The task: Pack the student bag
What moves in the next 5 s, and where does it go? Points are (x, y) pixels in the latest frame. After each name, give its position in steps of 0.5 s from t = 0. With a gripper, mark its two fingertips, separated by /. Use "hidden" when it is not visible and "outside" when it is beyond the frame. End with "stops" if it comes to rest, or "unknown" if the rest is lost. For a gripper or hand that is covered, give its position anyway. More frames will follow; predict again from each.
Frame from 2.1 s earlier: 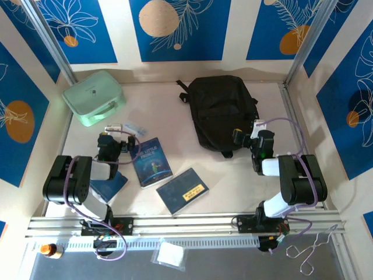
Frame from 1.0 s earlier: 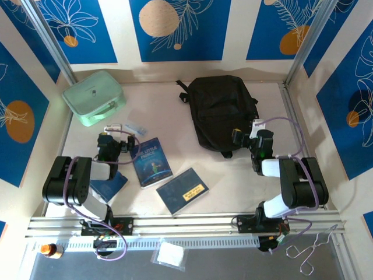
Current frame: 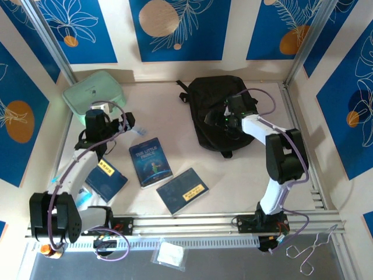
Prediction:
black backpack: (220, 113) (205, 116) (200, 118) (200, 118) (196, 119) (189, 121) stops
blue Little Prince book: (150, 162) (150, 162) (150, 162) (150, 162) (148, 164) (143, 167) stops
robot's left gripper: (112, 122)/(130, 116) (125, 125)/(141, 120) (162, 126)/(176, 124) (192, 147)/(202, 144) (180, 155)/(191, 152) (190, 138)/(199, 137) (198, 141)/(205, 139) (203, 141)/(207, 139) (205, 137)/(209, 136) (201, 135)/(205, 134) (201, 135)/(204, 134)
robot's right gripper: (209, 121)/(226, 128) (176, 126)/(191, 131) (201, 112)/(213, 117) (224, 126)/(230, 130) (215, 134)/(219, 137) (215, 134)/(218, 137) (216, 132)/(221, 136) (217, 134)/(220, 137) (212, 139)/(218, 142) (212, 135)/(218, 138) (214, 134)/(217, 136)

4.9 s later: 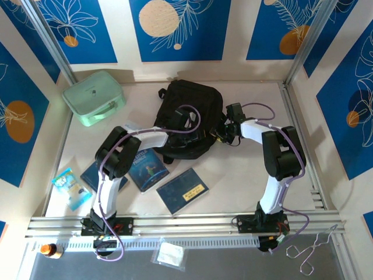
robot's left gripper: (200, 137)/(203, 135) (205, 134)/(207, 133) (205, 136)/(207, 134) (209, 132)/(209, 132) (207, 131)/(207, 131) (206, 129)/(206, 129) (207, 129)/(207, 129) (207, 129)/(207, 129) (206, 131)/(207, 130) (207, 130)/(207, 130) (199, 131)/(199, 131)
robot's right gripper: (214, 134)/(217, 137) (214, 134)/(215, 136) (213, 134)/(214, 136) (212, 135)/(213, 136) (216, 129)/(220, 134) (213, 129)/(218, 134) (212, 129)/(216, 134) (208, 130)/(212, 133) (210, 133)/(212, 135) (215, 125)/(219, 129) (208, 128)/(213, 128)

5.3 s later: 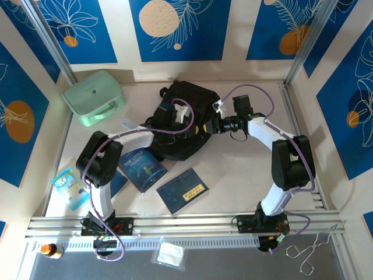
robot's left gripper: (197, 129)/(197, 129) (197, 129)/(197, 129) (198, 129)/(198, 129) (198, 129)/(198, 129) (197, 129)/(197, 129) (196, 130)/(196, 130) (196, 129)/(196, 129) (193, 133)/(193, 133) (184, 141)/(184, 141) (167, 150)/(167, 150) (150, 152)/(150, 152)
robot's right gripper: (205, 128)/(209, 127) (203, 128)/(207, 124) (202, 132)/(206, 127) (202, 133)/(205, 128) (200, 133)/(203, 128) (206, 127)/(209, 124) (205, 133)/(213, 138) (204, 128)/(209, 134) (206, 129)/(208, 131) (207, 129)/(208, 130) (208, 127)/(210, 128)

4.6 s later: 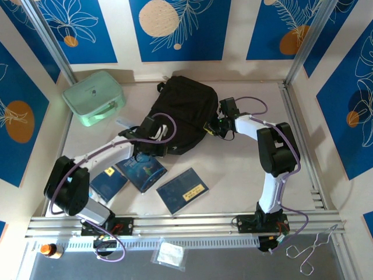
black backpack: (182, 115) (182, 114) (182, 113) (183, 113) (183, 112) (184, 112) (186, 111) (189, 110) (192, 110) (195, 111) (198, 111)
robot's left gripper: (163, 151)/(163, 151) (149, 152)/(149, 152) (153, 152)/(162, 154) (159, 150)/(164, 150) (162, 149)/(165, 149) (159, 151)/(164, 152) (162, 148)/(164, 149) (167, 145)/(167, 145) (192, 147)/(192, 147) (199, 150)/(199, 150) (182, 151)/(182, 151)
robot's right gripper: (207, 129)/(209, 130) (208, 127)/(209, 128) (207, 125)/(209, 127) (207, 125)/(209, 127) (207, 125)/(209, 126) (208, 124)/(210, 126) (208, 124)/(210, 126) (213, 117)/(219, 121) (217, 128)/(225, 138) (212, 136)/(217, 143) (217, 137)/(219, 139)

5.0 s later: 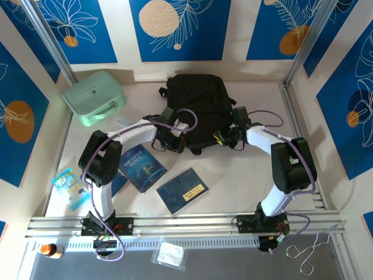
robot's left gripper: (182, 151)/(182, 151) (180, 147)/(180, 147) (200, 153)/(200, 153) (194, 159)/(195, 159) (194, 153)/(198, 156) (197, 152)/(201, 155) (197, 150)/(199, 151) (198, 150)/(198, 150) (189, 148)/(189, 148) (179, 142)/(179, 142) (173, 130)/(173, 130)
robot's right gripper: (217, 137)/(219, 139) (218, 132)/(222, 137) (219, 138)/(225, 149) (218, 141)/(221, 146) (218, 142)/(220, 144) (218, 142)/(220, 144) (218, 141)/(219, 143) (218, 140)/(219, 143) (219, 141)/(219, 141) stops

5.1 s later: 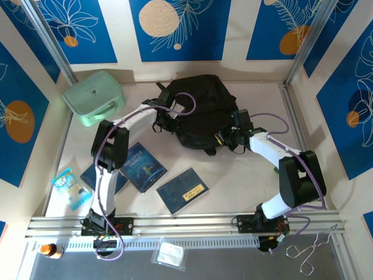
blue Little Prince book: (140, 167) (140, 167) (140, 167) (149, 161) (152, 155) (152, 155) (152, 155) (153, 155) (152, 151) (152, 146) (150, 125)
robot's left gripper: (173, 128)/(173, 128) (153, 124)/(162, 127) (135, 153)/(150, 151) (149, 152)/(160, 147) (132, 142)/(144, 135) (130, 160)/(139, 154) (135, 159)/(141, 155) (136, 159)/(143, 154) (141, 150)/(147, 146) (147, 148)/(149, 147) (140, 125)/(141, 124)
robot's right gripper: (219, 137)/(219, 138) (217, 131)/(225, 139) (200, 123)/(214, 128) (187, 130)/(202, 134) (168, 139)/(180, 138) (165, 150)/(170, 149) (166, 150)/(169, 150) (166, 150)/(169, 150) (169, 148)/(171, 148) (170, 147)/(173, 147) (179, 118)/(188, 123)

